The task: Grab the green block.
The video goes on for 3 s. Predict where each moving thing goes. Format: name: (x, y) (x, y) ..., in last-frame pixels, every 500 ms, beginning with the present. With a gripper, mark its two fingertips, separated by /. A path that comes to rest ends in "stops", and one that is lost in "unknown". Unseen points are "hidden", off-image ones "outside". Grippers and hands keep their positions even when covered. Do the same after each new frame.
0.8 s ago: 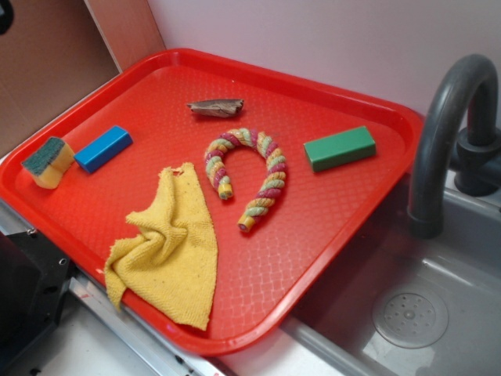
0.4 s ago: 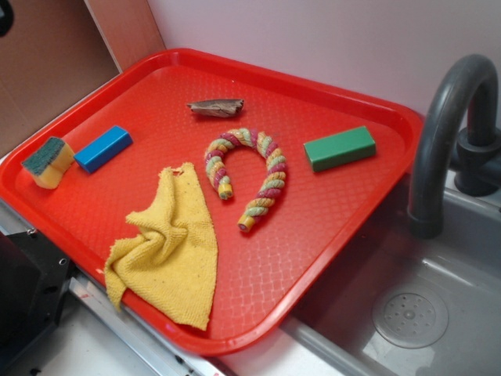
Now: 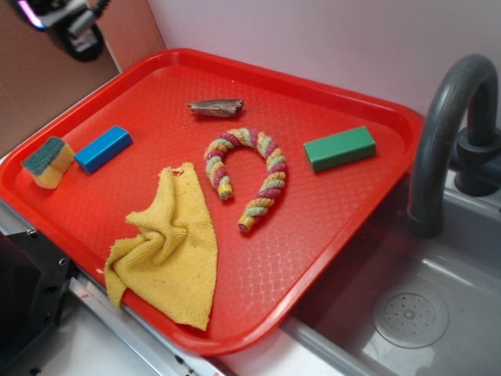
green block: (340, 149) (340, 149) (340, 149) (340, 149) (340, 149) (331, 155) (326, 159)
robot's right gripper: (58, 35)/(91, 59) (201, 72)/(219, 103) (287, 100)/(307, 137) (315, 140)/(332, 178) (337, 153)/(350, 195) (333, 163)/(344, 194) (278, 116)/(296, 141)

